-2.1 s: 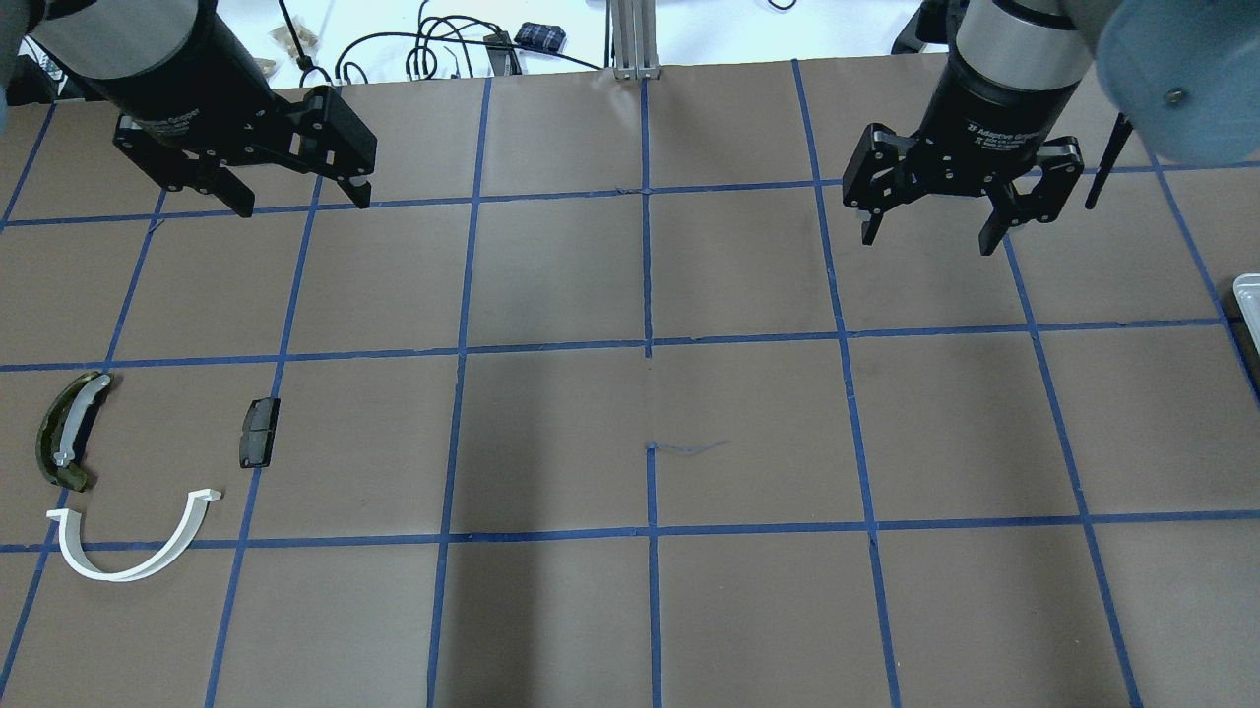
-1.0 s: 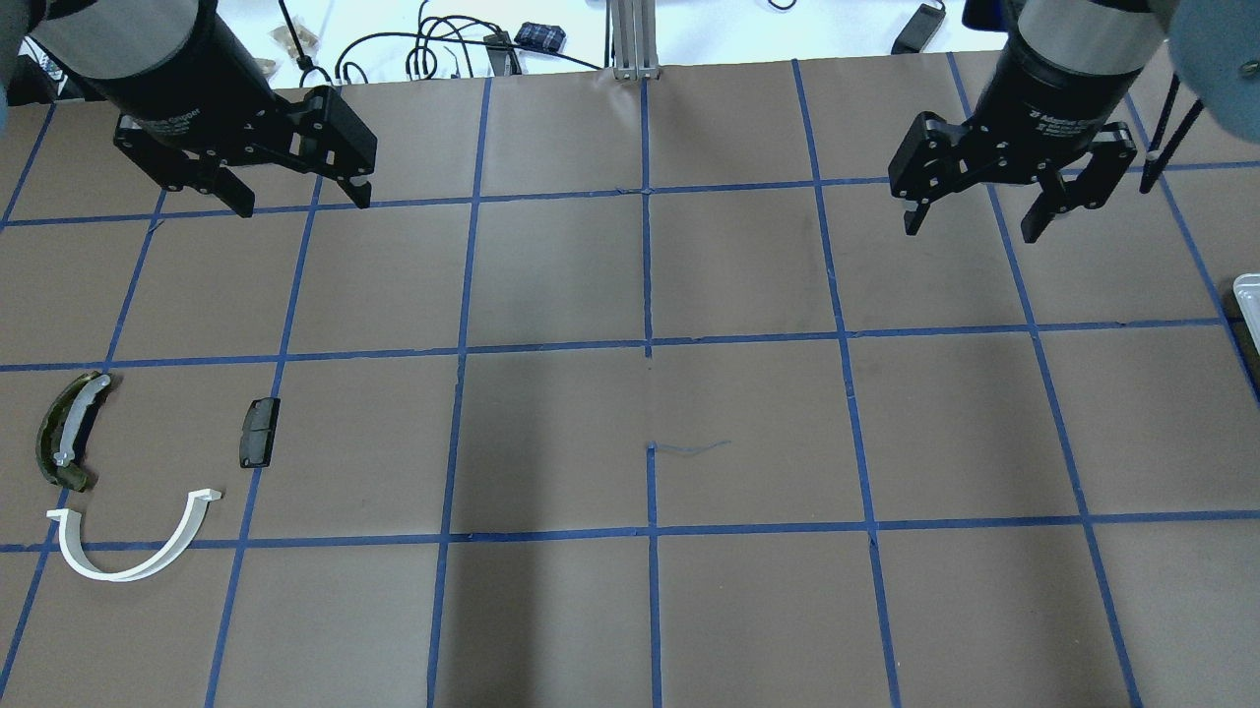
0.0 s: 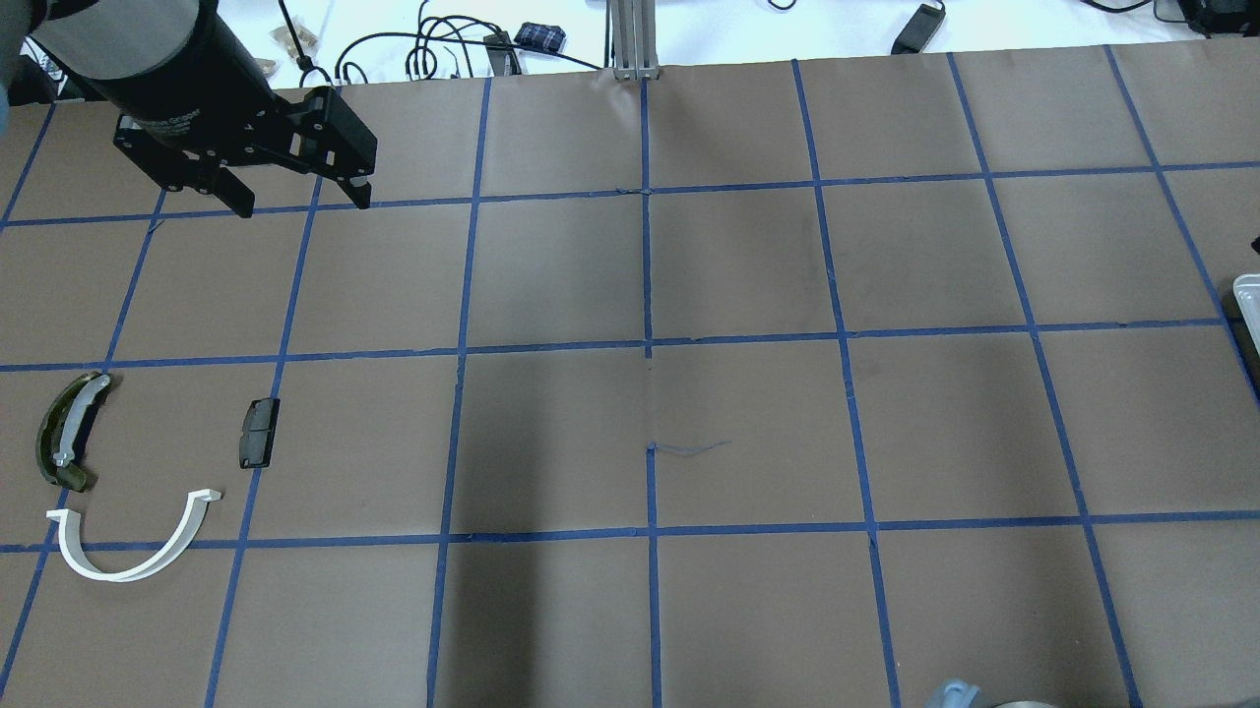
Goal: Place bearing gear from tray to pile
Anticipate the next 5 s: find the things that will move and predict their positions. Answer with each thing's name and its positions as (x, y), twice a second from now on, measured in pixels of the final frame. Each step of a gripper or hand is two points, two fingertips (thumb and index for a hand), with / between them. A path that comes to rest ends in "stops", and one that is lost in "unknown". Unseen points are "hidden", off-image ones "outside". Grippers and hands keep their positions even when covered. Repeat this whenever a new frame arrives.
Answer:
small black bearing gear: hidden hidden hidden hidden hidden hidden hidden hidden (1108, 267) (900, 265) (737, 334)
robot's right gripper: outside outside outside outside outside outside outside outside (1111, 250)/(1131, 251) (857, 247)/(877, 249) (697, 323)/(717, 325)

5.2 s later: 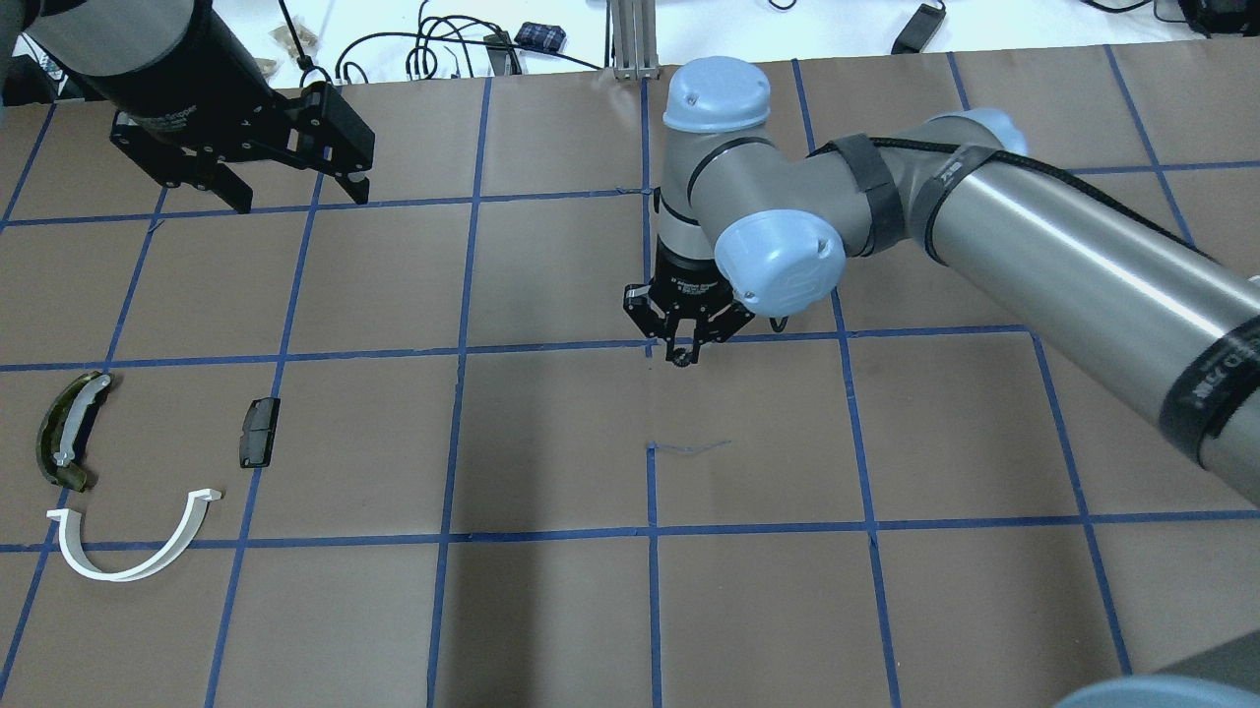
small black bearing gear: (681, 358) (652, 395) (632, 421) stops
robot's left gripper: (255, 205)/(362, 195) (258, 206)/(364, 196) (275, 223)/(379, 214) (349, 252)/(447, 241) (453, 317)/(538, 307) (556, 376)/(635, 367) (596, 421)/(672, 418) (600, 432)/(672, 428) (604, 423)/(674, 416) (614, 424)/(665, 417) (629, 424)/(647, 421)
robot's right gripper: (676, 355)/(695, 357) (634, 410)/(652, 411) (621, 415)/(671, 417) (678, 351)/(750, 347) (873, 288)/(945, 269) (1117, 302)/(1184, 265) outside outside outside outside outside

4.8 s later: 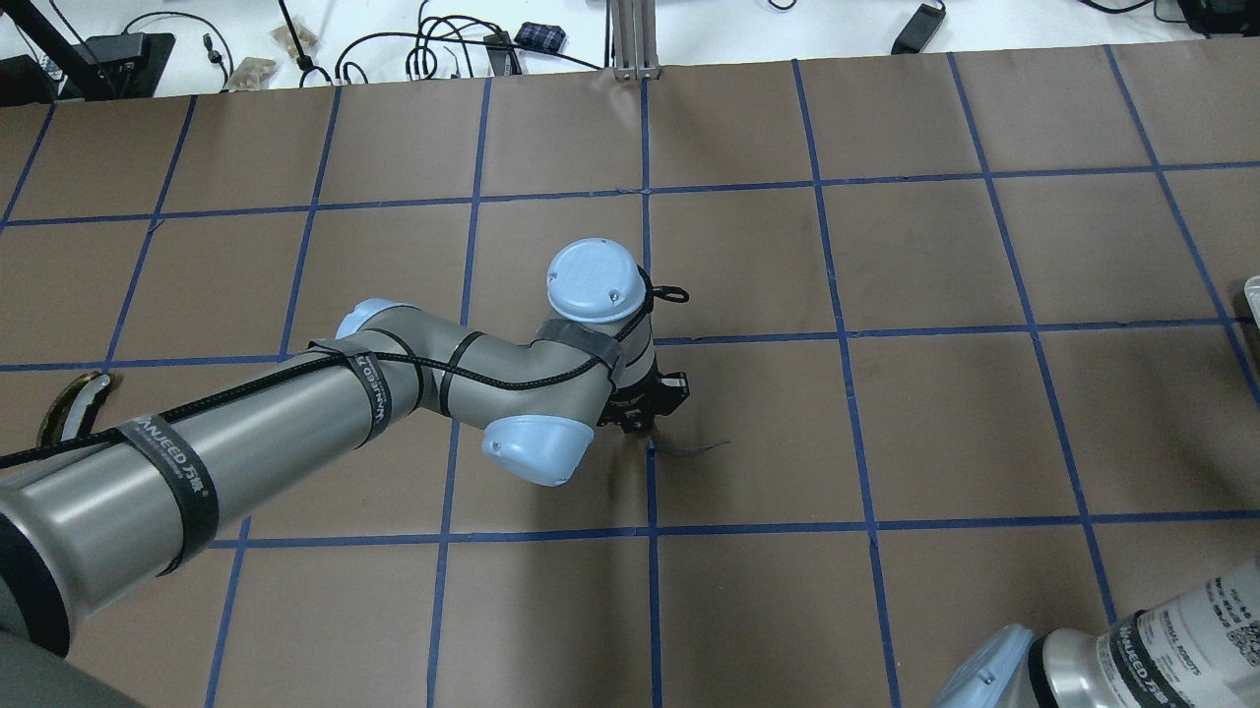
small black bearing gear: (632, 421) (601, 399) (526, 355) (327, 354) (174, 392) (182, 418) (199, 435) stops
small black bearing gear: hidden hidden hidden hidden hidden (1133, 277) (886, 279) (717, 338) (662, 370) (650, 392) (638, 413)
robot's left gripper: (627, 426)/(652, 422) (621, 410)/(640, 406) (521, 358)/(540, 355) (305, 350)/(324, 350) (165, 395)/(183, 395) (167, 418)/(184, 417) (153, 421)/(184, 419) (116, 383)/(183, 381) (169, 327)/(237, 327) (231, 314)/(298, 310) (303, 308)/(371, 299)
robot's right gripper: outside outside outside outside outside (1149, 273)/(1163, 259) (874, 279)/(893, 274) (696, 337)/(715, 335) (629, 391)/(647, 389) (625, 414)/(644, 412) (618, 376)/(687, 374)

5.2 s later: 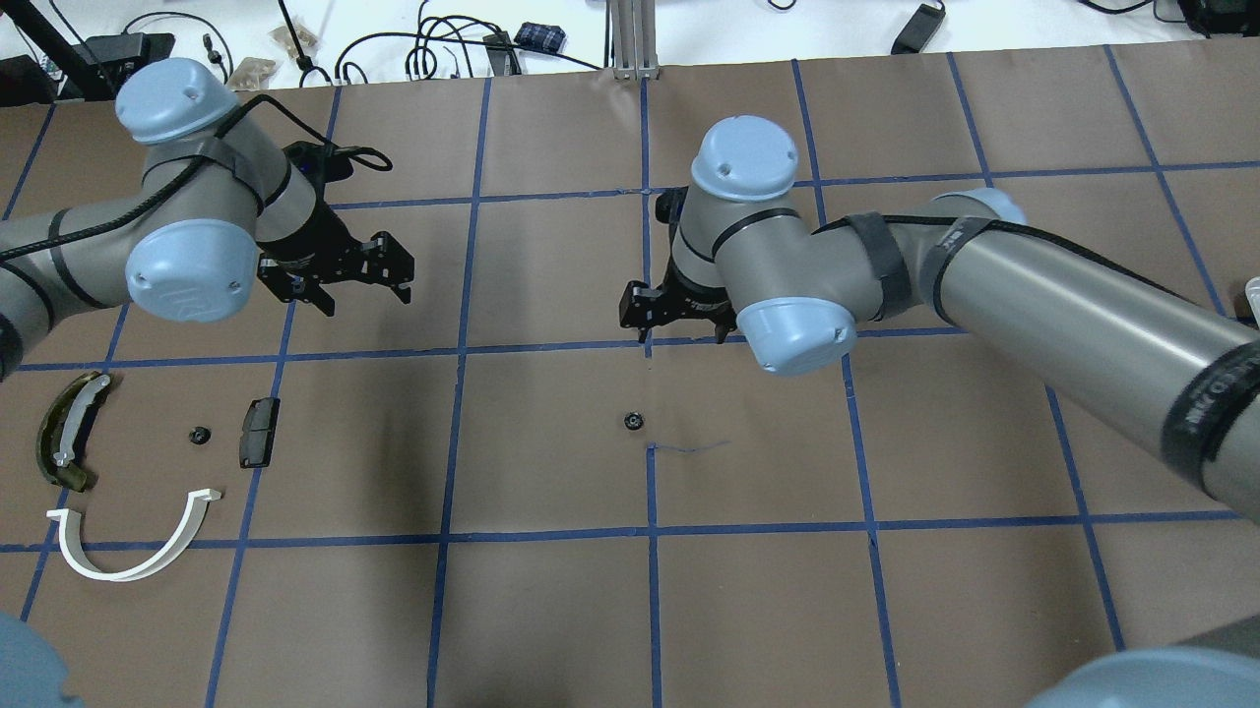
small black bearing gear: (634, 421) (634, 421) (634, 421) (634, 421) (634, 421) (633, 421) (610, 406) (524, 364) (369, 332) (235, 337) (193, 349)
ribbed silver tray: (1254, 299) hidden hidden (1254, 299) (1254, 299) (1254, 299) (1254, 299) (1254, 299) (1251, 313) (1237, 354) (1165, 360)
robot's left gripper: (338, 309)/(407, 297) (460, 322)/(530, 302) (579, 372)/(649, 354) (612, 427)/(679, 412) (612, 425)/(667, 415) (615, 427)/(660, 419) (615, 417)/(633, 414) (526, 364)/(545, 361) (355, 326)/(374, 326) (229, 337)/(248, 338) (186, 349)/(204, 350)
robot's right gripper: (646, 341)/(717, 342) (771, 299)/(853, 307) (882, 285)/(983, 299) (914, 273)/(1022, 286) (893, 275)/(1000, 284) (883, 278)/(990, 286) (883, 277)/(990, 285) (884, 275)/(991, 283) (885, 264)/(993, 272) stops

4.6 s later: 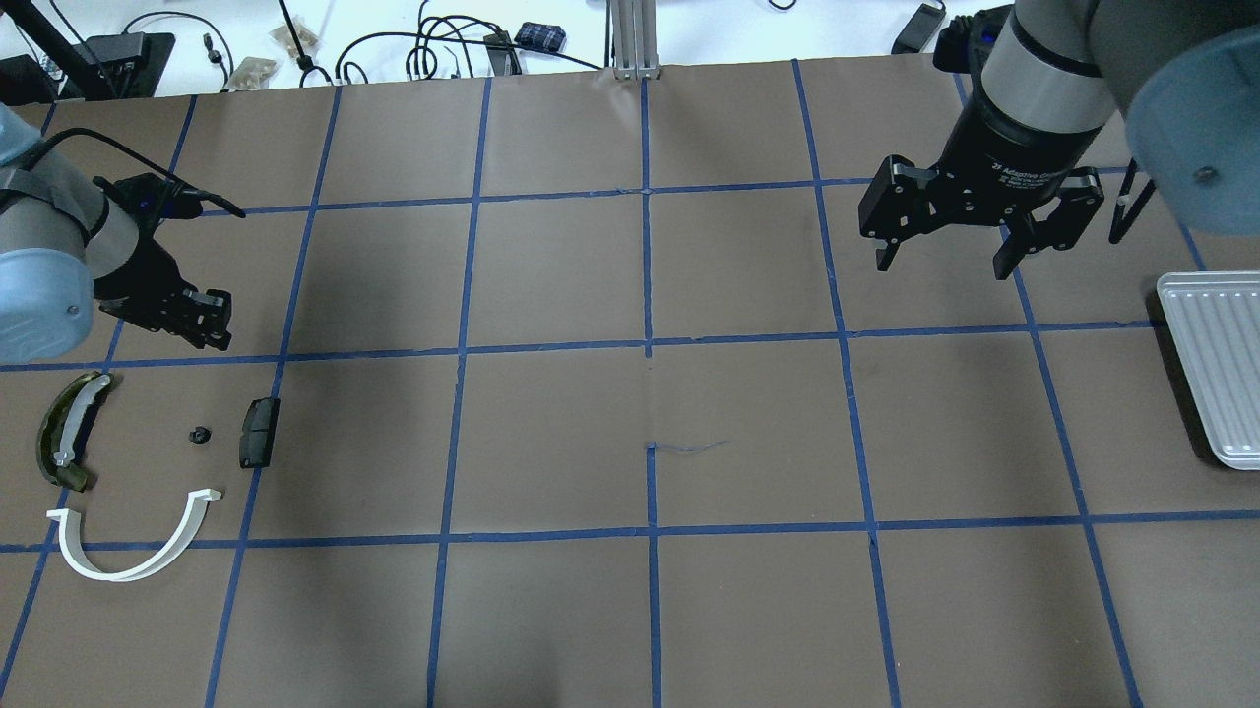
small black bearing gear: (213, 342) (188, 351) (173, 359) (163, 373) (155, 391) (156, 404) (169, 412) (179, 416) stops
ribbed silver tray: (1231, 368) (1140, 360) (1029, 362) (1104, 359) (1212, 352) (1234, 350) stops
human hand: outside (1234, 328)/(1220, 341) (1129, 317)/(1103, 337) (1185, 318)/(1165, 345) outside outside outside outside outside outside outside
robot's left gripper: (211, 342)/(230, 343) (185, 349)/(203, 350) (168, 358)/(186, 358) (153, 376)/(171, 375) (149, 393)/(166, 391) (152, 408)/(169, 406) (161, 417)/(178, 416) (164, 419)/(183, 417) (131, 396)/(186, 388) (171, 283)/(244, 267) (294, 224)/(387, 207)

